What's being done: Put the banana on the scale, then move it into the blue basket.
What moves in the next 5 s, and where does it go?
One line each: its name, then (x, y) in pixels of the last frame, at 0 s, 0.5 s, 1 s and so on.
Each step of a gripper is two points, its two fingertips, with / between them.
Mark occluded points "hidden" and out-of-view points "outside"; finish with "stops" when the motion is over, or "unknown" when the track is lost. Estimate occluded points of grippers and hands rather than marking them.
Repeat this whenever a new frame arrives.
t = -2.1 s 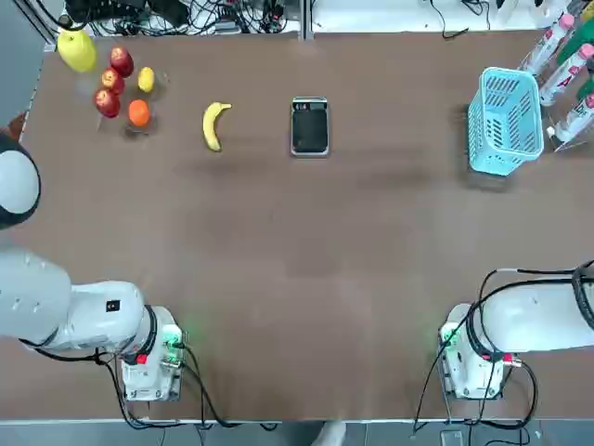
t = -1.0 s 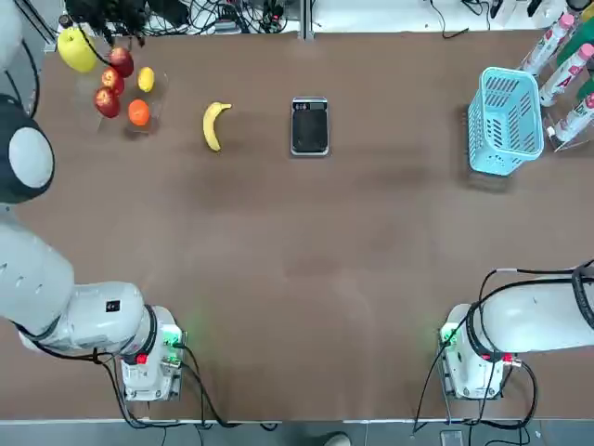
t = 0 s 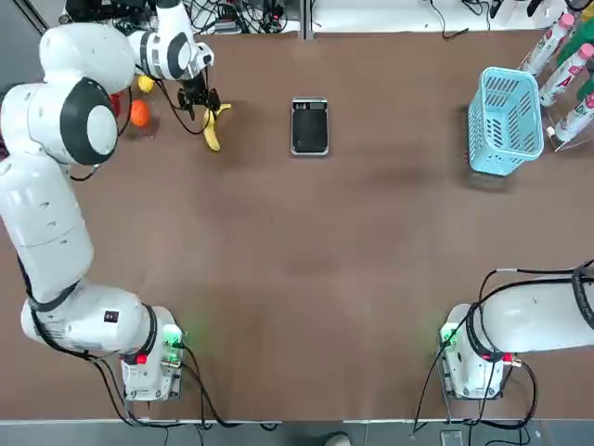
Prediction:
yellow banana: (213, 125) (219, 114) (225, 103) (231, 92) (279, 106) (308, 119) stops
left gripper: (193, 119)/(216, 118) (202, 110)/(222, 109) (212, 102)/(229, 100) (221, 93)/(235, 91) (269, 110)/(284, 108) (297, 125)/(313, 122) (290, 121)/(309, 118) (263, 89)/(291, 87) (223, 56)/(257, 55) (148, 22)/(184, 20) outside
right gripper: (492, 18)/(529, 16) (492, 18)/(529, 16) (492, 18)/(529, 16) (492, 18)/(529, 16) (492, 18)/(529, 16) (492, 18)/(529, 16) (490, 17)/(527, 15) (480, 12)/(517, 10) (452, 9)/(488, 7) (362, 24)/(394, 23) (306, 77)/(334, 76)

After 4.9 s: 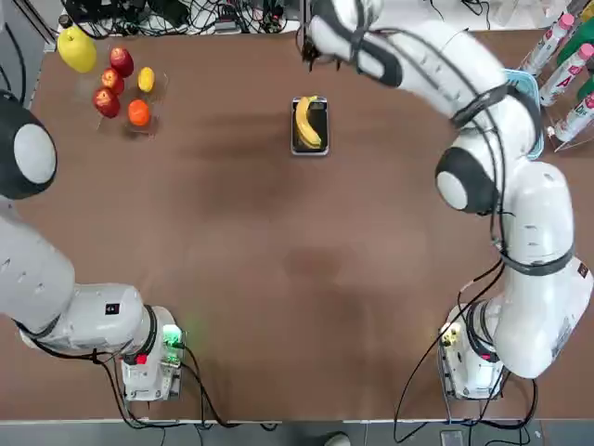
yellow banana: (305, 123) (305, 123) (305, 123) (305, 123) (309, 116) (354, 90) (457, 52) (516, 75) (516, 104) (506, 115) (496, 126)
right gripper: (310, 70)/(338, 69) (289, 105)/(318, 105) (290, 114)/(318, 114) (294, 123)/(314, 123) (299, 115)/(314, 115) (343, 87)/(358, 86) (443, 47)/(459, 43) (502, 71)/(518, 64) (500, 95)/(517, 89) (484, 84)/(506, 81) (468, 73)/(496, 73)

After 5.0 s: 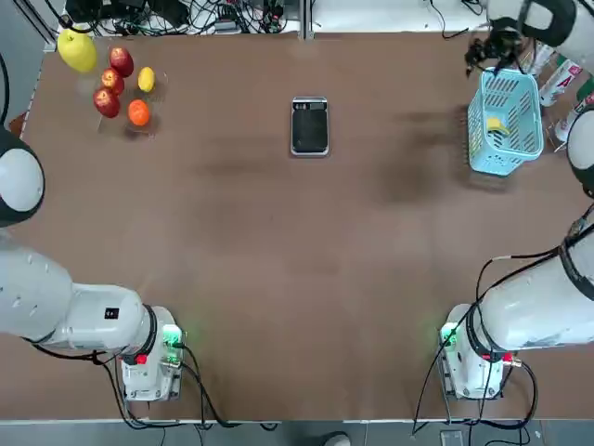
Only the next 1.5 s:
right gripper: (468, 73)/(496, 73) (476, 13)/(511, 11) (481, 3)/(516, 2) (508, 5)/(538, 3)

